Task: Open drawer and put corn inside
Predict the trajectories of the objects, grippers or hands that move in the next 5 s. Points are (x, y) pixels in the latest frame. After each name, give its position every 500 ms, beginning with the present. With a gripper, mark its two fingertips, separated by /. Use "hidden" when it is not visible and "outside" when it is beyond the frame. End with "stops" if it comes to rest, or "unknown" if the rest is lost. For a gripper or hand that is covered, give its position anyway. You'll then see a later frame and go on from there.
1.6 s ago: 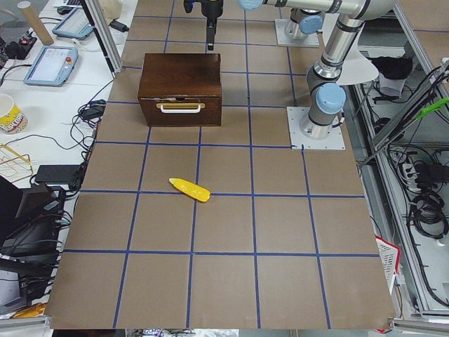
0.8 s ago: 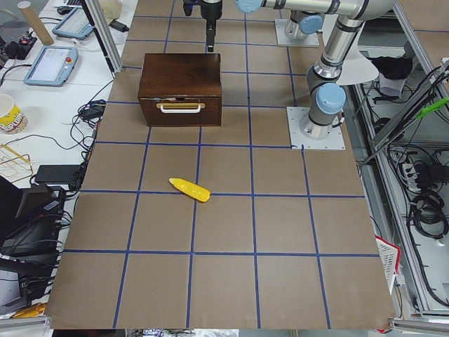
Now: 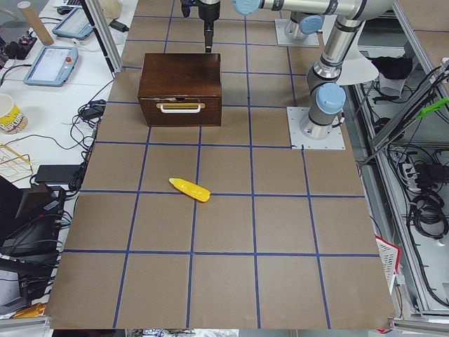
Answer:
robot's left gripper: (209, 53)/(209, 39) (207, 55)/(208, 40) (199, 71)/(201, 56) (192, 99)/(193, 80) (188, 116)/(189, 96) (184, 123)/(185, 103) (181, 125)/(182, 105) (181, 128)/(180, 108) stops

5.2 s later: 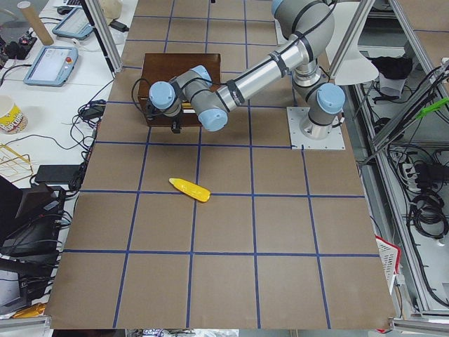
robot's left gripper: (179, 128)/(180, 108) (180, 128)/(180, 109) (180, 130)/(180, 110) (181, 130)/(181, 111) (181, 131)/(181, 112) (182, 135)/(182, 115) (182, 137)/(182, 118) (181, 140)/(182, 121) (182, 142)/(182, 123) (182, 145)/(183, 126) (183, 151)/(183, 132)

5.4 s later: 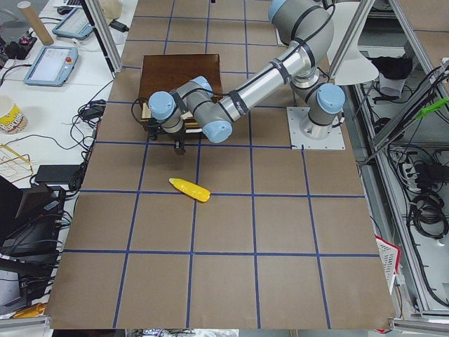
robot's left gripper: (183, 151)/(183, 132) (184, 153)/(184, 134) (185, 155)/(184, 136) (185, 156)/(184, 136) (185, 155)/(184, 136) (182, 151)/(181, 131) (182, 152)/(185, 132) (185, 170)/(190, 150) (186, 183)/(190, 164) (190, 189)/(193, 171) (191, 195)/(194, 176)

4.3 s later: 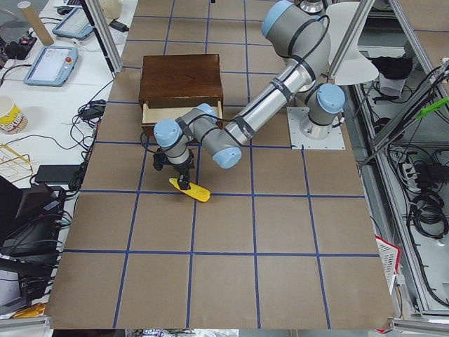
yellow corn cob: (191, 190) (191, 190) (191, 190) (190, 190) (189, 191) (188, 192) (187, 190) (183, 178) (177, 144) (172, 116) (171, 107)
robot's left gripper: (189, 188)/(192, 169) (191, 193)/(194, 174) (189, 198)/(193, 179) (190, 201)/(194, 183) (191, 197)/(193, 189) (191, 196)/(193, 190) (190, 195)/(191, 189) (186, 183)/(187, 177) (179, 150)/(181, 145) (175, 117)/(176, 112) (175, 110)/(175, 105)

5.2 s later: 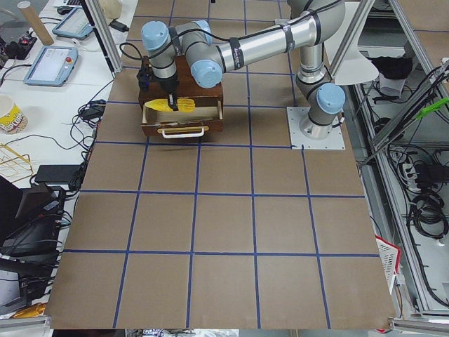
yellow corn cob: (171, 105) (174, 107) (178, 109) (179, 112) (180, 115) stops
robot's left gripper: (176, 110)/(176, 105) (182, 114)/(181, 109) (182, 115)/(180, 103) (182, 113)/(180, 96) (184, 96)/(182, 79) (194, 61)/(196, 45) (210, 45)/(212, 31) (205, 44)/(207, 31) (200, 49)/(201, 35) stops

